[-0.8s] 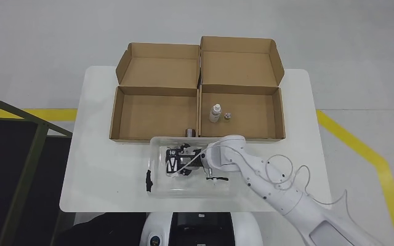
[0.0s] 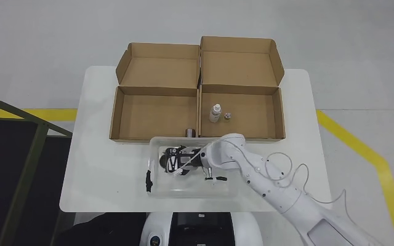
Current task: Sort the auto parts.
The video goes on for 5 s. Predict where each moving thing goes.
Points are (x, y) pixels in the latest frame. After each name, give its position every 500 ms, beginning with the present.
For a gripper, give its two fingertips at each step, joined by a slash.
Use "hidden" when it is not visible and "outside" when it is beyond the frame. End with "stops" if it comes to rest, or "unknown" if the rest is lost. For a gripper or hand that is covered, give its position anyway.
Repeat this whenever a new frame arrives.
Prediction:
dark metal cylindrical sleeve: (168, 161) (167, 159) (174, 142) (187, 122) (208, 108) (223, 100) (207, 107) (193, 112) (183, 112) (173, 112) (171, 114)
robot's right gripper: (166, 170)/(166, 154) (165, 169)/(165, 150) (169, 161)/(171, 139) (181, 131)/(185, 104) (201, 123)/(209, 89) (218, 113)/(230, 78) (205, 117)/(215, 86) (181, 129)/(186, 103) (166, 132)/(171, 111) (163, 123)/(168, 106) (166, 121)/(172, 106)

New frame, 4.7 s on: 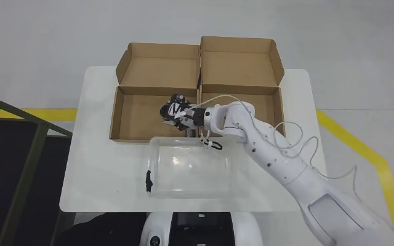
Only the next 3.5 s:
dark metal cylindrical sleeve: (169, 113) (172, 115) (175, 118) stops
robot's right gripper: (164, 121)/(169, 105) (168, 122)/(173, 108) (166, 127)/(175, 105) (156, 125)/(167, 87) (178, 122)/(195, 77) (221, 121)/(245, 80) (253, 131)/(284, 95) (272, 142)/(306, 107)

